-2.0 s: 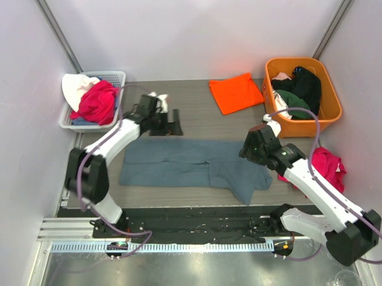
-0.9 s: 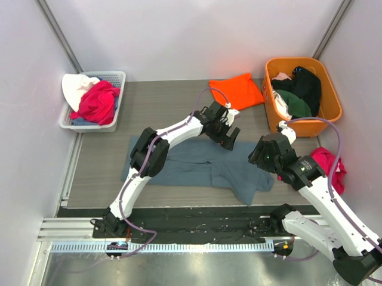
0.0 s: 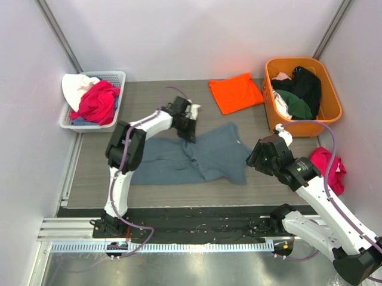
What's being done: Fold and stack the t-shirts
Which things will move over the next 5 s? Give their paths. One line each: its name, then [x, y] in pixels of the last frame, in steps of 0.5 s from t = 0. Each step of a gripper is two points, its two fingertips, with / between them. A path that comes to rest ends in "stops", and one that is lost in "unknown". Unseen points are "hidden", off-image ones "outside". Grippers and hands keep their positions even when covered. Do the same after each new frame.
blue-gray t-shirt: [191, 157] [153, 143] [154, 143] [155, 144] [155, 144] [166, 147] [195, 154] [202, 156] stops
robot's left gripper: [195, 141]/[195, 141] [158, 114]/[167, 110] [152, 97]/[170, 92] [135, 122]/[157, 119] [126, 133]/[149, 129] [123, 136]/[146, 133] [127, 142]/[149, 139] [144, 142]/[163, 138] [157, 135]/[175, 131] [168, 152]/[186, 152] [168, 171]/[188, 171]
robot's right gripper: [247, 160]/[258, 165] [244, 160]/[256, 165] [225, 166]/[236, 171] [172, 173]/[183, 176] [142, 166]/[151, 170] [169, 172]/[169, 172] [223, 162]/[231, 165] [227, 164]/[242, 169] [221, 138]/[235, 142] [214, 151]/[228, 153] [206, 180]/[220, 178]

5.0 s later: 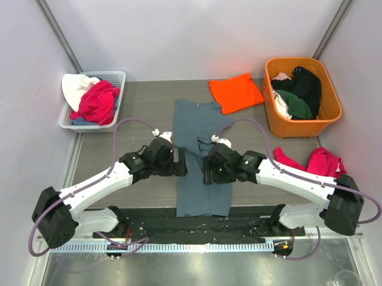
blue-gray t-shirt: [202, 156] [202, 156] [202, 156] [202, 156] [202, 156] [201, 153] [200, 152] [200, 150] [200, 150] [199, 159] [200, 169]
robot's left gripper: [167, 170]/[187, 171] [163, 170]/[183, 170] [159, 175]/[179, 174] [153, 175]/[173, 174] [151, 178]/[171, 176] [152, 175]/[173, 174] [152, 174]/[173, 172] [151, 173]/[172, 170] [147, 177]/[167, 174] [144, 179]/[164, 176] [141, 181]/[161, 177]
robot's right gripper: [205, 182]/[219, 180] [205, 191]/[219, 190] [199, 178]/[214, 176] [194, 132]/[207, 132] [191, 128]/[204, 127] [189, 121]/[202, 119] [192, 118]/[205, 117] [187, 137]/[202, 134] [193, 154]/[207, 151] [190, 172]/[204, 169] [191, 201]/[207, 197]

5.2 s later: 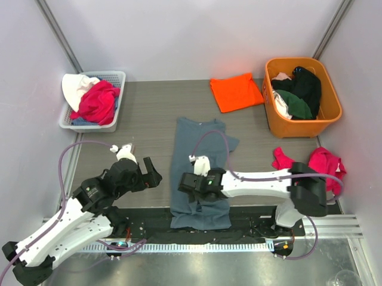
robot's left gripper: [142, 180]/[161, 176] [159, 145]/[180, 143] [172, 125]/[191, 124] [178, 131]/[195, 132] [178, 135]/[194, 136] [178, 136]/[194, 136] [180, 133]/[195, 134] [186, 131]/[199, 133] [183, 128]/[195, 130] [183, 126]/[194, 128] [185, 125]/[192, 126]
robot's right gripper: [194, 195]/[210, 192] [224, 124]/[241, 128] [228, 124]/[244, 127] [223, 133]/[237, 135] [220, 126]/[233, 127] [221, 127]/[229, 127] [222, 126]/[222, 126] stops

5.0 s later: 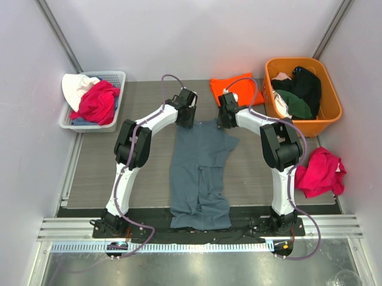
robot's left gripper: [186, 125]/[191, 126] [187, 125]/[187, 125] [182, 122]/[182, 122] [175, 120]/[175, 120] [170, 118]/[170, 118] [168, 117]/[168, 117] [166, 118]/[166, 118] [160, 117]/[168, 117] [161, 109]/[175, 106] [171, 150]/[186, 149] [168, 155]/[183, 152]
robot's right gripper: [222, 126]/[222, 126] [222, 126]/[222, 126] [222, 126]/[222, 126] [222, 125]/[222, 125] [222, 125]/[222, 125] [222, 125]/[222, 125] [222, 125]/[222, 125] [220, 124]/[224, 125] [216, 113]/[225, 115] [205, 115]/[214, 115] [202, 122]/[209, 122]

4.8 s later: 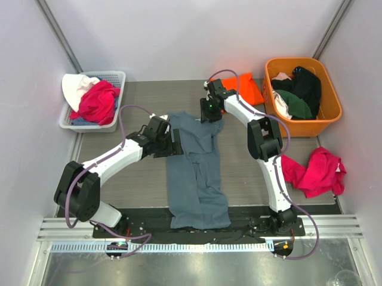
blue-gray t-shirt: [195, 170] [196, 170] [196, 167] [196, 165] [196, 164] [196, 164] [196, 163] [197, 156] [196, 144] stops
robot's left gripper: [168, 155]/[183, 152] [168, 155]/[183, 152] [165, 158]/[181, 156] [164, 158]/[180, 155] [161, 147]/[177, 144] [147, 155]/[165, 151] [144, 160]/[162, 156] [144, 160]/[163, 156] [145, 162]/[164, 158] [160, 171]/[177, 167] [165, 189]/[182, 185]
robot's right gripper: [202, 122]/[210, 121] [201, 121]/[208, 120] [195, 113]/[203, 112] [192, 108]/[202, 106] [195, 84]/[209, 83] [187, 138]/[201, 137] [188, 139]/[202, 138] [188, 126]/[201, 125] [186, 114]/[198, 113] [193, 98]/[208, 97] [223, 150]/[238, 150]

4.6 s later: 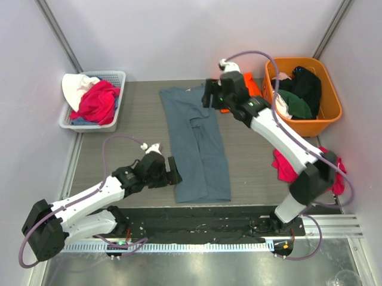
robot's left gripper: [163, 181]/[181, 178] [169, 190]/[185, 186] [178, 194]/[185, 193] [175, 193]/[178, 193] [173, 195]/[179, 194] [177, 194]/[183, 193] [180, 195]/[185, 194] [181, 194]/[181, 194] [174, 193]/[174, 193] stops
robot's right gripper: [203, 101]/[219, 101] [227, 153]/[242, 154] [230, 158]/[245, 160] [232, 169]/[247, 172] [233, 171]/[247, 174] [233, 173]/[248, 175] [233, 174]/[248, 176] [233, 175]/[247, 177] [229, 181]/[243, 184] [224, 197]/[237, 200] [220, 194]/[232, 197]

